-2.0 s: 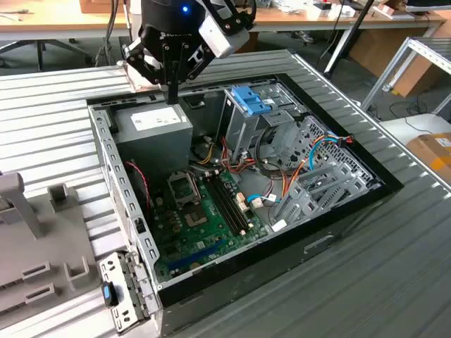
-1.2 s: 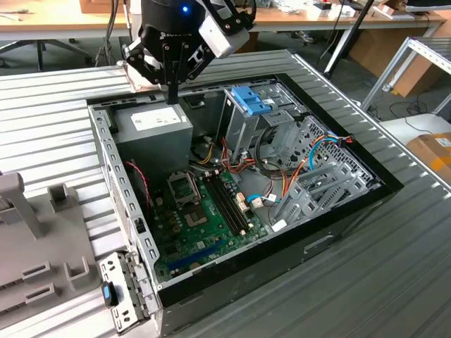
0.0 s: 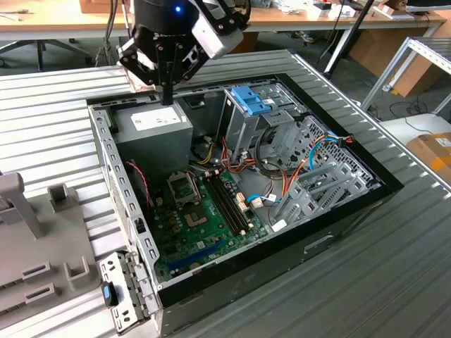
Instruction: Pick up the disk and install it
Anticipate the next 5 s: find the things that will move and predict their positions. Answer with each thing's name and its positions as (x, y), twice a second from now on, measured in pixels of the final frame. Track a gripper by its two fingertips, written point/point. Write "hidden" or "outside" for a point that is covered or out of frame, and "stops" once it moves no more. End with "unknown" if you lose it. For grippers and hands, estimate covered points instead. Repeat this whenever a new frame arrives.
gripper: (166, 104)/(165, 104) (164, 104)/(164, 104) (161, 105)/(160, 105) (158, 105)/(157, 105) (155, 106)/(155, 106) (152, 106)/(152, 106) (150, 107)/(149, 107) (145, 107)/(145, 108) (142, 108)/(141, 108) (137, 109)/(136, 109) (133, 110)/(132, 110)

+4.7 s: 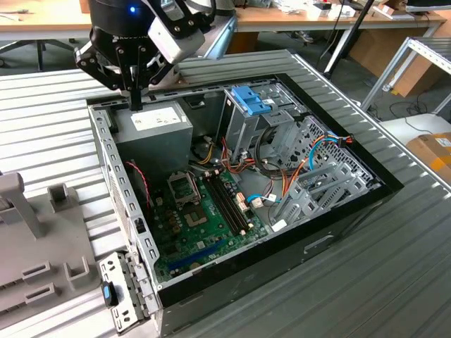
gripper: (135, 109)/(135, 109) (131, 110)/(130, 110) (128, 111)/(127, 111) (125, 111)/(124, 111) (122, 112)/(122, 112) (119, 112)/(118, 113) (114, 113)/(113, 114) (108, 115)/(108, 115) (105, 115)/(105, 115) (103, 116)/(102, 116) (100, 116)/(100, 116)

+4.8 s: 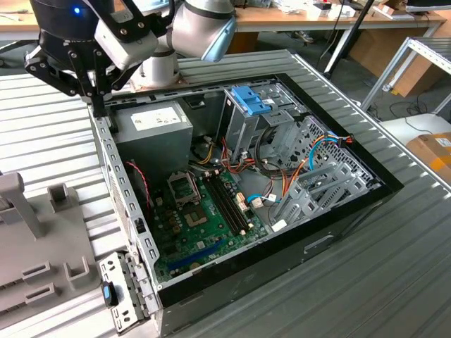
gripper: (101, 116)/(101, 116) (99, 116)/(98, 116) (97, 117)/(97, 117) (97, 117)/(96, 117) (96, 117)/(95, 117) (94, 117)/(94, 117) (93, 117)/(93, 117) stops

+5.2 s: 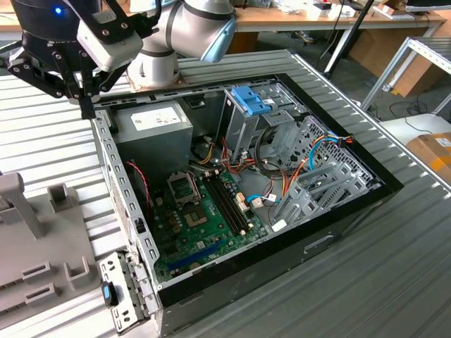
gripper: (89, 118)/(89, 118) (83, 119)/(82, 119) (77, 120)/(76, 121) (73, 121)/(72, 121) (70, 122)/(69, 122) (68, 122)/(67, 122) (65, 123)/(65, 123) (64, 123)/(63, 123) (62, 123)/(62, 123) (55, 125)/(55, 125) (50, 125)/(50, 125)

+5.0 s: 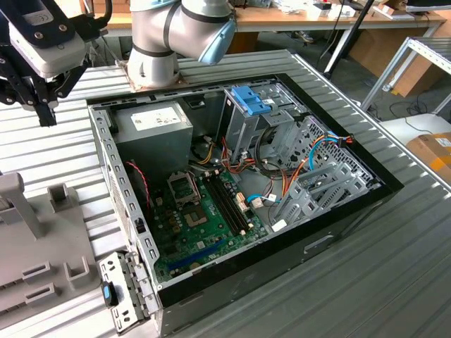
gripper: (50, 125)/(50, 125) (46, 126)/(46, 126) (44, 127)/(43, 127) (36, 128)/(35, 128) (29, 129)/(29, 130) (23, 131)/(23, 131) (18, 132)/(17, 132) (11, 133)/(11, 133) (7, 134)/(6, 134) outside outside

